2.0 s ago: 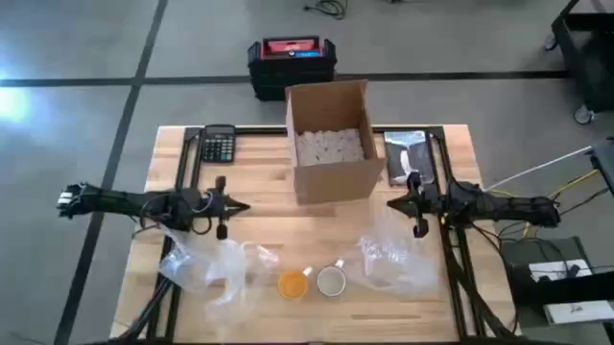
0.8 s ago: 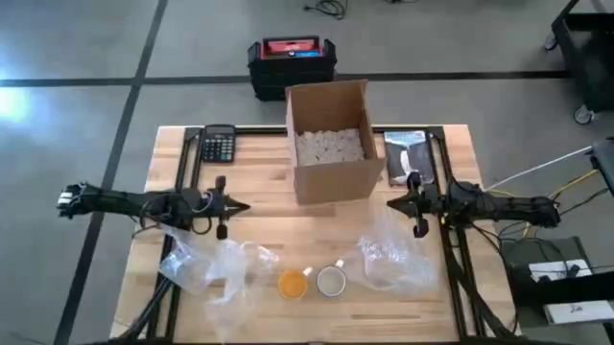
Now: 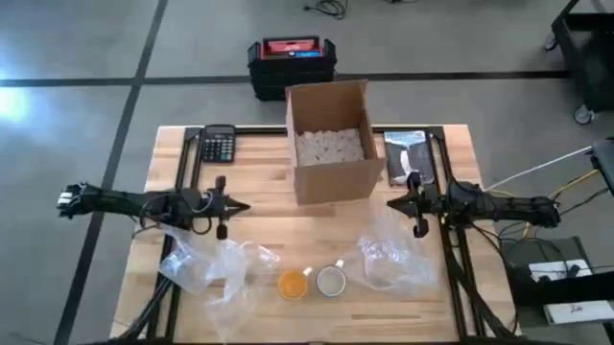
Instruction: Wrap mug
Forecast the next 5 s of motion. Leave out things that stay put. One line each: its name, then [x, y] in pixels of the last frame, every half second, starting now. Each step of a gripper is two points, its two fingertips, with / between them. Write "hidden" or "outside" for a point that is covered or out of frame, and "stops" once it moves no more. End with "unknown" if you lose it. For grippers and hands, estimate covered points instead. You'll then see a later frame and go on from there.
left gripper: [250, 206]/[250, 208] [250, 206]/[250, 208] [250, 196]/[250, 197] [241, 179]/[241, 182] [248, 177]/[248, 179] [245, 186]/[244, 188] [240, 198]/[239, 201] [236, 215]/[235, 218] [229, 236]/[223, 243] [226, 247]/[216, 257] [229, 247]/[216, 261]
right gripper: [387, 202]/[387, 204] [387, 202]/[387, 204] [388, 200]/[388, 202] [390, 197]/[390, 199] [389, 196]/[389, 199] [389, 195]/[389, 198] [373, 199]/[374, 201] [343, 217]/[344, 219] [326, 233]/[327, 236] [306, 237]/[308, 243] [281, 234]/[285, 246]

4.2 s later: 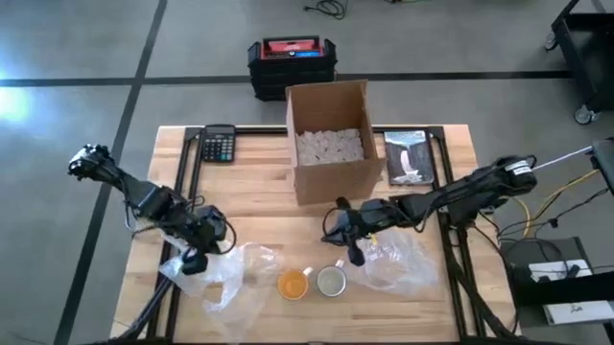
clear bubble wrap sheet: [224, 276] [226, 277] [229, 278] [232, 273] [246, 253] [259, 243] [259, 243] [265, 243] [275, 243] [277, 243] [280, 240]
open cardboard box: [332, 143] [332, 143] [332, 143] [332, 143] [336, 141] [351, 137] stops
left gripper: [224, 246]/[216, 255] [227, 247]/[216, 259] [230, 247]/[216, 263] [225, 251]/[222, 254] [216, 241]/[213, 243] [212, 241]/[210, 244] [213, 241]/[210, 244] [211, 241]/[208, 243] [215, 240]/[210, 246] [231, 238]/[216, 255] [237, 246]/[218, 260]
right gripper: [320, 239]/[321, 241] [296, 236]/[298, 244] [272, 233]/[275, 247] [278, 238]/[282, 251] [298, 232]/[299, 236] [310, 226]/[312, 233] [302, 230]/[304, 241] [315, 238]/[316, 242] [332, 236]/[333, 240] [327, 237]/[328, 241] [328, 242]/[329, 246]

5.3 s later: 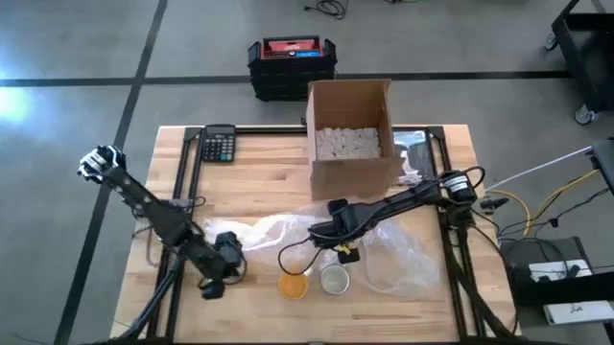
clear bubble wrap sheet: [280, 239] [279, 229] [285, 231] [289, 232] [290, 233] [291, 233] stops
clear bubble wrap sheet: [392, 257] [392, 257] [392, 257] [392, 257] [392, 257] [394, 257] [396, 256] [399, 255] [401, 255] [403, 255] [406, 250]
black and white patterned mug: [335, 279] [337, 280] [337, 283] [336, 285] [336, 284] [337, 281] [342, 279] [346, 277] [345, 272] [340, 267] hidden
left gripper: [238, 253]/[221, 268] [257, 201]/[254, 204] [243, 204]/[240, 207] [236, 204]/[233, 208] [238, 203]/[236, 210] [239, 204]/[236, 218] [241, 210]/[237, 225] [243, 215]/[238, 232] [244, 219]/[238, 236] stops
right gripper: [328, 242]/[329, 246] [327, 241]/[328, 245] [327, 242]/[328, 246] [325, 242]/[326, 246] [322, 241]/[325, 249] [323, 243]/[329, 258] [329, 252]/[336, 266] [334, 261]/[343, 275] [336, 264]/[343, 276] [336, 262]/[339, 270] [355, 270]/[358, 276]

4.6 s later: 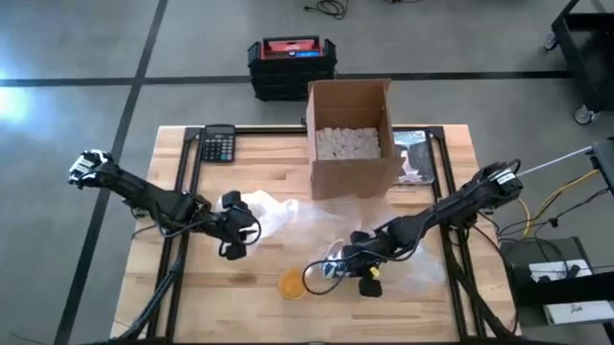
clear bubble wrap sheet: [294, 233] [295, 233] [296, 233] [296, 233] [296, 233] [293, 232] [285, 229] [278, 226] [273, 227] [274, 235] [276, 241]
clear bubble wrap sheet: [403, 255] [407, 249] [412, 244] stops
black and white patterned mug: [340, 265] hidden hidden hidden hidden [413, 290] stops
left gripper: [245, 221]/[239, 239] [245, 221]/[239, 239] [245, 221]/[239, 239] [245, 221]/[239, 238] [249, 218]/[244, 232] [265, 205]/[264, 209] [264, 203]/[263, 206] [264, 201]/[263, 204] [261, 215]/[260, 218] [257, 245]/[255, 248] [251, 251]/[248, 254]
right gripper: [336, 262]/[339, 269] [360, 272]/[363, 278] [384, 282]/[387, 287] [397, 287]/[403, 293] [389, 279]/[400, 290] [363, 257]/[372, 273] [347, 251]/[354, 267] [330, 244]/[336, 261] [321, 239]/[326, 256] [326, 240]/[329, 251] [329, 245]/[330, 248]

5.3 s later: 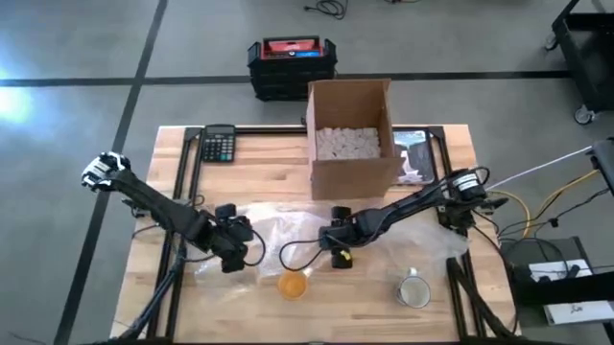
orange and white mug: [294, 284] [294, 284] [294, 284] [294, 284] [294, 284] [294, 283] [291, 279] [283, 262] [274, 238] stops
left gripper: [241, 243]/[238, 246] [244, 241]/[239, 250] [246, 239]/[240, 254] [246, 241]/[238, 258] [244, 246]/[234, 262] [239, 251]/[229, 267] [234, 256]/[223, 272] [232, 260]/[220, 275] [229, 263]/[217, 277] [229, 263]/[217, 277] [236, 264]/[230, 274]
right gripper: [325, 246]/[326, 250] [329, 246]/[332, 255] [333, 245]/[337, 260] [325, 249]/[330, 266] [308, 256]/[313, 272] [298, 265]/[301, 275] [293, 266]/[295, 272] [286, 251]/[288, 257] [278, 228]/[280, 234] [282, 218]/[285, 236] [298, 239]/[304, 254]

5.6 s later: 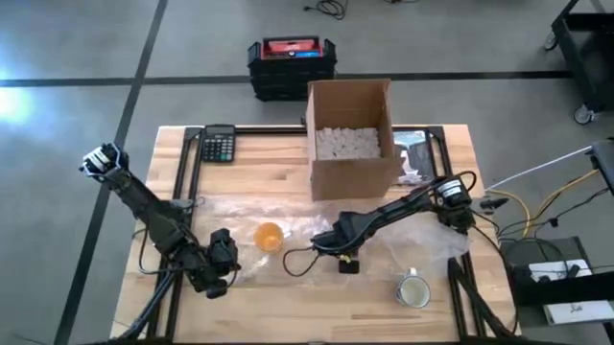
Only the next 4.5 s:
clear bubble wrap sheet: [281, 241] [265, 239] [250, 238] [247, 238] [247, 238] [248, 237] [248, 238] stops
left gripper: [240, 265]/[237, 269] [246, 260]/[243, 263] [252, 252]/[250, 256] [260, 242]/[258, 246] [263, 238]/[261, 243] stops
right gripper: [310, 239]/[313, 248] [287, 237]/[289, 243] [267, 234]/[268, 238] [260, 230]/[261, 234] [262, 229]/[263, 234] [278, 220]/[279, 232] [269, 225]/[271, 241] [254, 231]/[257, 246] stops

